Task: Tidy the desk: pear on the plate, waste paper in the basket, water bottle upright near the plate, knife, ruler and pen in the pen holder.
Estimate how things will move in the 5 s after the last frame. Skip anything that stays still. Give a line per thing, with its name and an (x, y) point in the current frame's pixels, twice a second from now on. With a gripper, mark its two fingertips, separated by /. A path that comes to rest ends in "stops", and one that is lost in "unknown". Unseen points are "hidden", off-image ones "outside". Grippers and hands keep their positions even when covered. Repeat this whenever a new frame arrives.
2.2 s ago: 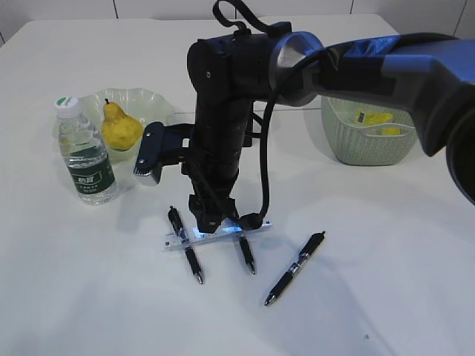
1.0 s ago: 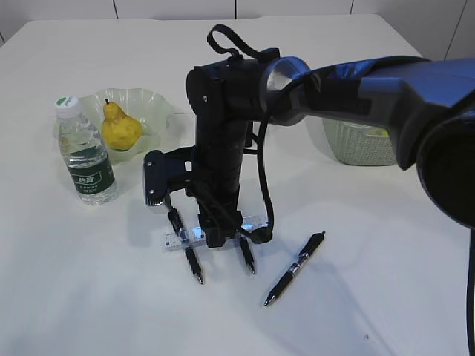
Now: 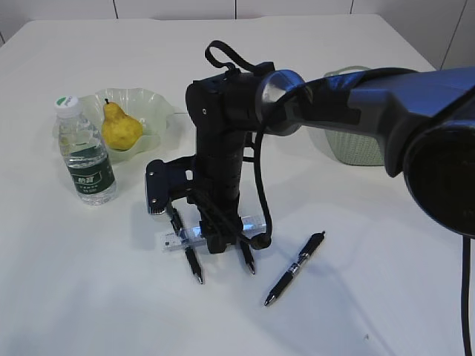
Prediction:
clear plastic ruler: (217, 234) (217, 234) (217, 234) (212, 226) (204, 212) (196, 198) (172, 156) (145, 81) (159, 32) (199, 10) (234, 3)
robot's right gripper: (218, 248)/(211, 220) (215, 249)/(208, 222) (211, 255)/(205, 227) (210, 249)/(206, 231) (208, 246)/(205, 230) (185, 211)/(185, 195) (159, 161)/(168, 147) (126, 79)/(143, 69) (128, 16)/(149, 10) outside outside

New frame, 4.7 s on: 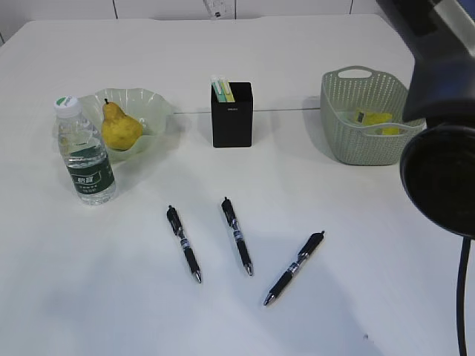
clear plastic ruler: (215, 4) (241, 6) (259, 11) (255, 22) (247, 36) (266, 34) (276, 32) (271, 32) (266, 4) (255, 31) (237, 35)
robot's right gripper: outside outside outside (248, 3)/outside (242, 24)/(257, 19) outside (271, 11)/(286, 8) (267, 16)/(282, 14) outside (246, 15)/(260, 15) (227, 27)/(239, 24)

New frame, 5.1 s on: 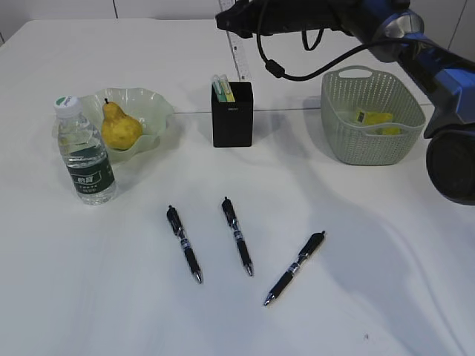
clear plastic ruler: (234, 36) (228, 46) (225, 54) (224, 63) (223, 66) (222, 69) (222, 79) (223, 90) (223, 101) stops
robot's right gripper: (226, 23)/(238, 20) (222, 30)/(233, 26) (221, 48)/(232, 44) (221, 52)/(232, 48) (221, 57)/(232, 53) (218, 61)/(229, 57) (216, 63)/(228, 58) (219, 66)/(231, 61) (249, 52)/(262, 47) (281, 29)/(297, 28) outside

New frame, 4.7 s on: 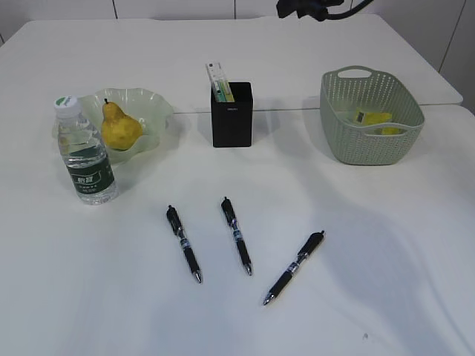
robot's right gripper: (285, 14)/(301, 14) (296, 22)/(314, 23) (306, 86)/(325, 87) (334, 126)/(354, 126) (373, 183)/(397, 184) (383, 203)/(409, 205) (371, 202)/(397, 206) (349, 178)/(373, 190) (310, 205)/(333, 219) (303, 224)/(325, 239) (299, 239)/(320, 254)

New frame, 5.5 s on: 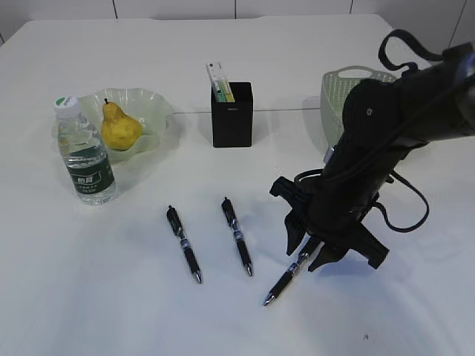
black retractable pen: (295, 268) (295, 268) (295, 268) (295, 268) (295, 268) (296, 269) (300, 270) (301, 270) (301, 270) (302, 264) (296, 243)
robot's right gripper: (293, 253)/(313, 268) (285, 246)/(309, 265) (285, 255)/(309, 274) (286, 256)/(311, 275) (290, 260)/(316, 278) (295, 265)/(321, 282) (299, 264)/(325, 281) (301, 264)/(327, 281) (296, 264)/(322, 281) (304, 270)/(313, 276) (303, 271)/(311, 274)

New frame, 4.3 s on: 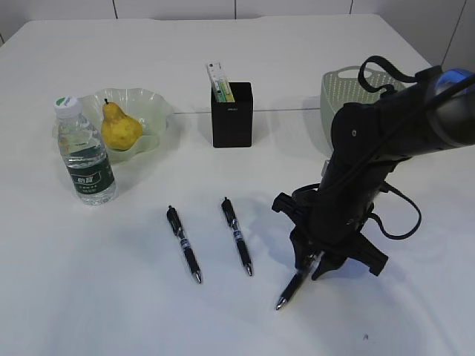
black retractable pen: (304, 271) (298, 250) (293, 229) (287, 208) (267, 130) (250, 56) (247, 44) (245, 35) (240, 30) (239, 51) (240, 72)
robot's right gripper: (300, 267)/(318, 279) (304, 271)/(312, 275) (300, 263)/(308, 264) (283, 208)/(291, 208) (263, 132)/(270, 131) (250, 59)/(256, 58) (239, 21)/(246, 19) (233, 32)/(239, 31) (242, 32)/(248, 30) (238, 53)/(244, 52) (240, 68)/(245, 66)

